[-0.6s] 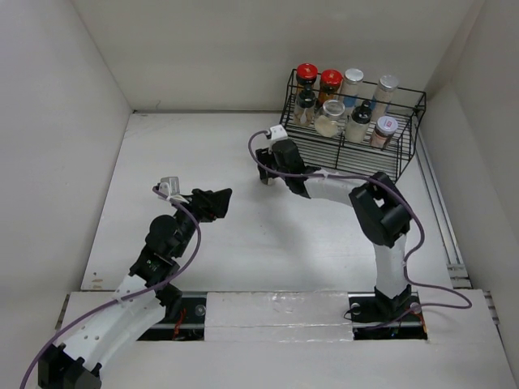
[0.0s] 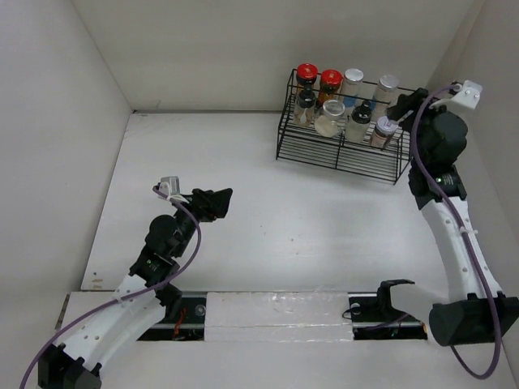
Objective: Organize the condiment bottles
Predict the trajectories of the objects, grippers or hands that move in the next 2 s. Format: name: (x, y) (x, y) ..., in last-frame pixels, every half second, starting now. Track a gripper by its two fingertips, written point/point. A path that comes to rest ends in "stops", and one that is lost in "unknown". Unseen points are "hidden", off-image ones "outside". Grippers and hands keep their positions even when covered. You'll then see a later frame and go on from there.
robot's right gripper: (399, 94)/(421, 103) (412, 112)/(432, 121) (402, 119)/(421, 127) (399, 112)/(424, 124) (382, 114)/(410, 118)

